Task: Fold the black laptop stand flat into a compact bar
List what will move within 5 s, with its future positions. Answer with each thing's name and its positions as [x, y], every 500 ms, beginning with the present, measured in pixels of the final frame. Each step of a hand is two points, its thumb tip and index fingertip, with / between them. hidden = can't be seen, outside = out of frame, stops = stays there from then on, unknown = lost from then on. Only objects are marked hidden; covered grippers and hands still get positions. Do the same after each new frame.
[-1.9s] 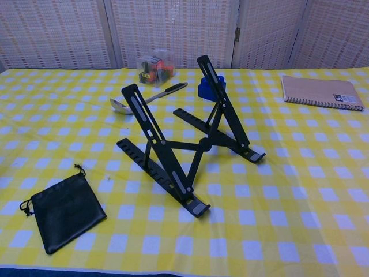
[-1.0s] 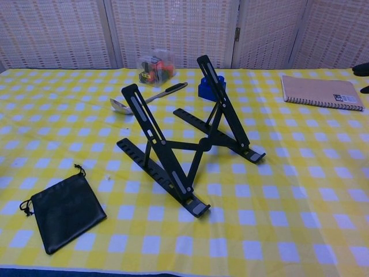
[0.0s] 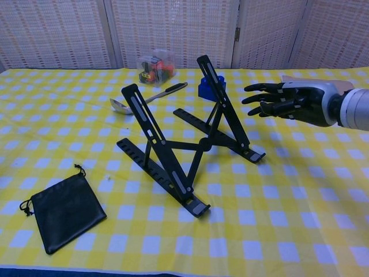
black folding laptop stand: [189, 141] [188, 142] [175, 155] [148, 176] [144, 184] [144, 184] [141, 187] [127, 200] [124, 206] [127, 210] [122, 220]
black drawstring pouch: [67, 212] [67, 212] [67, 212] [65, 213] [63, 214] [63, 214] [62, 214] [60, 215] [59, 215] [57, 216] [40, 226]
right robot hand: [261, 106]/[244, 89] [245, 119]/[231, 103] [245, 141]/[225, 119] [236, 174]/[206, 146] [253, 203]/[217, 147] [244, 147]/[219, 103] [209, 132]/[183, 95] [247, 167]/[179, 107] [248, 195]/[180, 134] [238, 205]/[179, 156] [228, 202]/[182, 163]

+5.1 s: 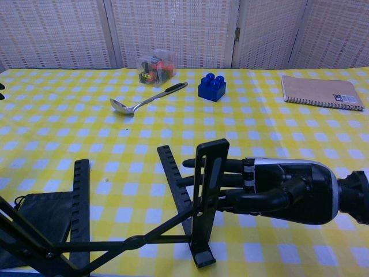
black folding laptop stand: [120, 222] [120, 222] [120, 222] [120, 222] [120, 222] [124, 220] [130, 213] [131, 204] [134, 180] [136, 154] [116, 141]
left robot hand: [0, 141]/[3, 98] [0, 131]/[11, 86] [0, 153]/[45, 107] [7, 201]/[83, 155] [26, 231]/[111, 183] [57, 243]/[139, 183] [86, 240]/[122, 203] [87, 219]/[110, 194] [89, 186]/[111, 162] [92, 158]/[119, 131] [74, 150]/[108, 107]
right robot hand: [226, 201]/[183, 163] [250, 127]/[213, 84] [289, 71]/[241, 32] [312, 44]/[256, 12] [313, 40]/[258, 10] [312, 46]/[260, 16] [314, 50]/[262, 21] [316, 51]/[265, 21] [319, 51]/[268, 22] [320, 54]/[270, 25] [311, 68]/[263, 38]

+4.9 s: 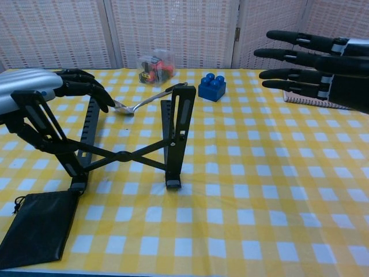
black folding laptop stand: [117, 140] [112, 145] [111, 145] [111, 145] [111, 143] [109, 152] [110, 162] stops
left robot hand: [77, 148]/[107, 112] [62, 156]/[111, 86] [44, 155]/[84, 79] [54, 151]/[84, 77] [55, 141]/[78, 71] [48, 141]/[70, 71] [42, 148]/[69, 75] [37, 166]/[67, 118] [55, 169]/[74, 150] [59, 168]/[70, 157] [59, 168]/[64, 161]
right robot hand: [315, 63]/[267, 35] [293, 84]/[248, 51] [274, 109]/[238, 66] [209, 147]/[187, 100] [171, 159]/[157, 111] [181, 187]/[156, 129] [191, 196]/[155, 126] [219, 129]/[176, 63] [229, 114]/[187, 51] [232, 116]/[191, 56] [233, 118]/[193, 59]

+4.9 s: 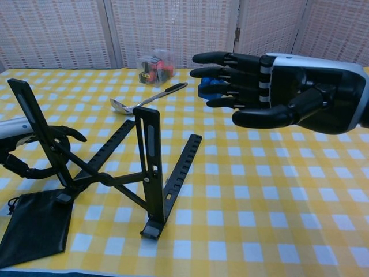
black folding laptop stand: [111, 164] [112, 163] [112, 164] [112, 164] [112, 164] [117, 162] [134, 167] [139, 170] stops
left robot hand: [59, 168]/[65, 161] [58, 167]/[63, 161] [59, 168]/[64, 162] [46, 160]/[68, 130] [31, 150]/[59, 110] [21, 141]/[48, 101] [19, 133]/[47, 92] [39, 129]/[69, 90] [60, 135]/[92, 93] [70, 154]/[108, 109] [79, 168]/[120, 120]
right robot hand: [233, 118]/[193, 58] [234, 119]/[194, 59] [236, 118]/[196, 59] [237, 166]/[195, 99] [202, 196]/[172, 124] [168, 166]/[159, 100] [203, 110]/[209, 60] [246, 96]/[241, 31] [244, 141]/[216, 77] [244, 150]/[212, 89] [249, 147]/[219, 87]

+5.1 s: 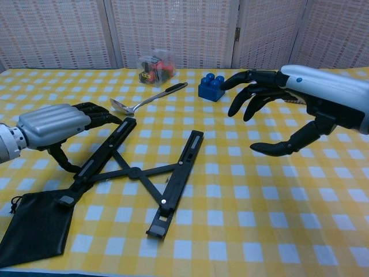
black folding laptop stand: [141, 171] [157, 175] [158, 175] [158, 175] [158, 175] [158, 175] [158, 175] [158, 175] [154, 175] [150, 174] [146, 175]
left robot hand: [81, 170]/[122, 122] [100, 179]/[141, 128] [97, 152]/[133, 104] [112, 151]/[144, 104] [113, 155]/[144, 107] [112, 155]/[143, 109] [111, 156]/[143, 109] [111, 157]/[142, 110] [113, 159]/[147, 111] [119, 162]/[153, 113] [124, 163]/[157, 112]
right robot hand: [251, 147]/[221, 87] [254, 146]/[224, 88] [259, 156]/[223, 102] [238, 163]/[229, 148] [220, 182]/[222, 174] [208, 186]/[208, 182] [213, 190]/[215, 182] [210, 189]/[213, 182] [200, 186]/[201, 179] [186, 183]/[186, 176] [175, 184]/[175, 177]

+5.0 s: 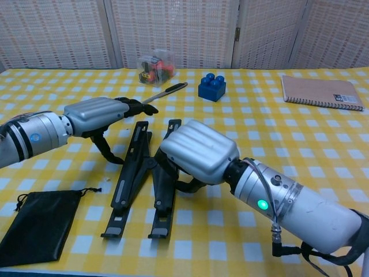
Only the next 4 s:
black folding laptop stand: [146, 175] [146, 181] [146, 181] [146, 181] [144, 180] [147, 181] [147, 180] [147, 184] [147, 184]
left robot hand: [124, 163]/[157, 112] [100, 145]/[123, 95] [92, 143]/[113, 93] [83, 142]/[103, 92] [78, 144]/[97, 94] [77, 144]/[96, 95] [75, 137]/[93, 87] [52, 119]/[65, 67] [0, 101]/[6, 46]
right robot hand: [175, 184]/[175, 177] [183, 198]/[131, 155] [179, 195]/[121, 167] [176, 193]/[115, 177] [170, 194]/[110, 180] [164, 193]/[126, 182] [170, 184]/[134, 166] [224, 148]/[178, 98] [338, 123]/[306, 60]

